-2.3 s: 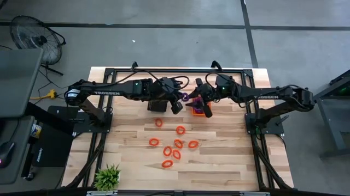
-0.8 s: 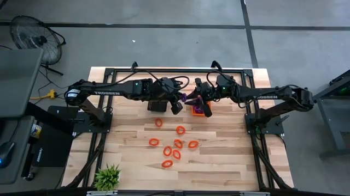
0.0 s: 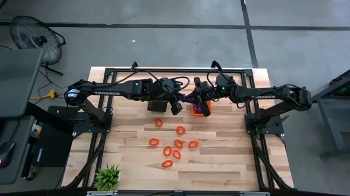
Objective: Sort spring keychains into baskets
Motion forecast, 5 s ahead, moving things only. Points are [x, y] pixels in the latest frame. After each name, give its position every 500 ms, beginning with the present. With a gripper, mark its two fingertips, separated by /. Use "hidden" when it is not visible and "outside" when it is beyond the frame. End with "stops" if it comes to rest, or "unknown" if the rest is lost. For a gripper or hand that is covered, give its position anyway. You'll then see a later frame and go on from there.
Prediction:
purple spring keychain: [184, 98] [184, 98] [189, 95] [195, 95] [200, 99] stops
robot's left gripper: [183, 96]/[184, 97] [183, 95]/[184, 99] [169, 89]/[173, 97] [158, 85]/[163, 92] [151, 91]/[156, 98] [153, 96]/[158, 101] [155, 100]/[159, 106] [153, 114]/[156, 121] [152, 118]/[155, 126] stops
robot's right gripper: [183, 100]/[183, 100] [183, 100]/[183, 100] [183, 99]/[183, 99] [194, 95]/[194, 95] [199, 99]/[199, 99] [200, 104]/[200, 103] [201, 109]/[202, 105] [200, 135]/[199, 130] [199, 146]/[197, 140] [195, 149]/[193, 143] [198, 148]/[196, 143]

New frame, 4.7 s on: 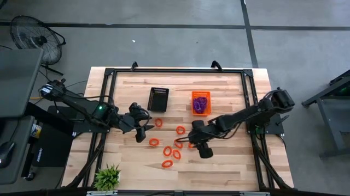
red spring keychain: [194, 144] [194, 144] hidden hidden hidden hidden hidden [168, 137] [162, 139] [159, 137] [159, 136]
robot's left gripper: [152, 118]/[154, 126] [152, 118]/[154, 126] [152, 118]/[154, 126] [151, 118]/[153, 126] [151, 118]/[153, 126] [150, 118]/[153, 126] [156, 120]/[157, 128] [160, 127]/[159, 137] [163, 131]/[159, 141] [161, 137]/[155, 148] [160, 139]/[155, 149]
robot's right gripper: [194, 148]/[192, 142] [200, 148]/[199, 142] [197, 150]/[195, 144] [196, 149]/[194, 144] [195, 147]/[195, 146] [192, 148]/[192, 147] [177, 147]/[177, 146] [171, 141]/[170, 140] [168, 144]/[167, 143] [164, 139]/[163, 138] [162, 137]/[161, 136]

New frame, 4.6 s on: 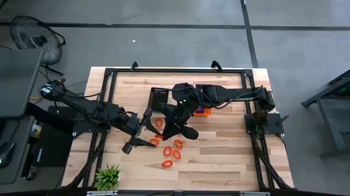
red spring keychain: [159, 137] [158, 136] [158, 137] [159, 136] [160, 131] [157, 110] [153, 95] hidden hidden hidden [161, 101]
robot's left gripper: [161, 137]/[155, 148] [160, 139]/[155, 148] [158, 142]/[157, 144] [158, 142]/[158, 144] [161, 136]/[160, 137] [158, 108]/[159, 109] [158, 96]/[158, 97] [158, 101]/[160, 102] [159, 101]/[161, 103] [157, 101]/[161, 104] [156, 105]/[159, 109]
robot's right gripper: [164, 138]/[163, 138] [162, 136]/[161, 135] [161, 134]/[160, 134] [162, 135]/[160, 133] [164, 123]/[161, 118] [184, 97]/[185, 91] [189, 99]/[191, 93] [190, 99]/[191, 93] [191, 99]/[192, 93] [193, 101]/[194, 95] [197, 110]/[198, 104]

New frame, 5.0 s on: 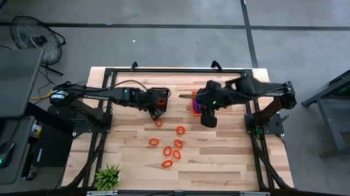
robot's left gripper: [156, 105]/[159, 109] [155, 120]/[158, 125] [155, 128]/[157, 132] [155, 129]/[158, 133] [156, 129]/[159, 133] [156, 130]/[158, 134] [155, 130]/[158, 135] [155, 131]/[158, 135] [158, 132]/[159, 136] [168, 132]/[168, 138] [173, 127]/[173, 134]
robot's right gripper: [197, 110]/[198, 104] [192, 134]/[192, 129] [188, 135]/[187, 130] [186, 134]/[184, 129] [185, 134]/[183, 129] [186, 133]/[184, 129] [188, 133]/[186, 132] [186, 133]/[186, 133] [184, 136]/[184, 136] [182, 135]/[182, 135] [183, 133]/[183, 132]

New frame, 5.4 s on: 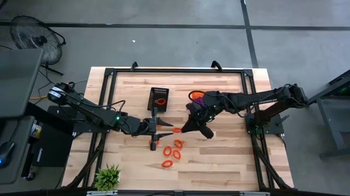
red spring keychain: [177, 130] [176, 128] [175, 126] [174, 125] [176, 126] [173, 117] [169, 104] [162, 98] [161, 100] stops
robot's left gripper: [174, 127]/[173, 134] [174, 126]/[174, 134] [176, 122]/[176, 128] [176, 125]/[176, 126] [176, 125]/[176, 126] [173, 116]/[174, 117] [170, 102]/[170, 102] [160, 96]/[161, 96] [159, 97]/[160, 97] [157, 97]/[160, 98] [156, 97]/[161, 98]
robot's right gripper: [182, 132]/[182, 131] [181, 128]/[180, 128] [180, 127]/[180, 126] [180, 127]/[180, 126] [180, 123]/[179, 121] [188, 110]/[187, 107] [191, 111]/[191, 107] [196, 108]/[196, 104] [199, 104]/[199, 100] [202, 108]/[202, 105] [208, 110]/[208, 107]

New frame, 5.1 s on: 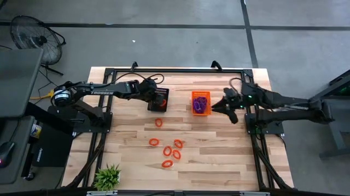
robot's left gripper: [156, 97]/[161, 99] [160, 97]/[165, 99] [163, 97]/[167, 99] [163, 97]/[168, 100] [166, 96]/[170, 98] [169, 98]/[172, 101] [161, 112]/[166, 114] [151, 117]/[157, 119] [153, 118]/[159, 120] [153, 120]/[159, 122] [153, 123]/[156, 124]
robot's right gripper: [210, 110]/[210, 108] [222, 109]/[222, 108] [225, 111]/[225, 111] [220, 116]/[220, 116] stops

